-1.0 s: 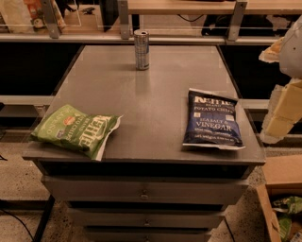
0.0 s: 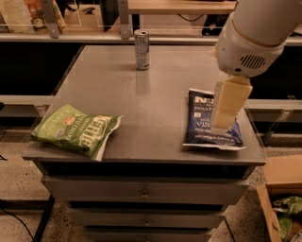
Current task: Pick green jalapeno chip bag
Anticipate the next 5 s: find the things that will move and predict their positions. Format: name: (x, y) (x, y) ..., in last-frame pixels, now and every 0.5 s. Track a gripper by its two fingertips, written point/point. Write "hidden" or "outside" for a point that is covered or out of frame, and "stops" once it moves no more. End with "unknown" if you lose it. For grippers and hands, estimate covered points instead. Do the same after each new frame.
robot gripper: (218, 132)/(212, 52) (191, 134)/(186, 57) (169, 135)/(167, 61) (164, 134)/(162, 61) (150, 132)/(148, 60) (134, 139)/(133, 65) (118, 145)/(119, 71) (106, 152)/(107, 77) (100, 157)/(102, 83) (98, 157)/(101, 89) (96, 154)/(100, 98)

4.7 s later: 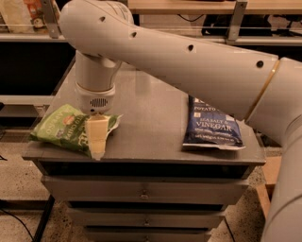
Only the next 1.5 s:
green jalapeno chip bag: (76, 131) (75, 129) (73, 127) (72, 126)
robot gripper: (98, 157)/(101, 91) (95, 153)/(99, 101) (93, 148)/(98, 111) (92, 145)/(97, 118)

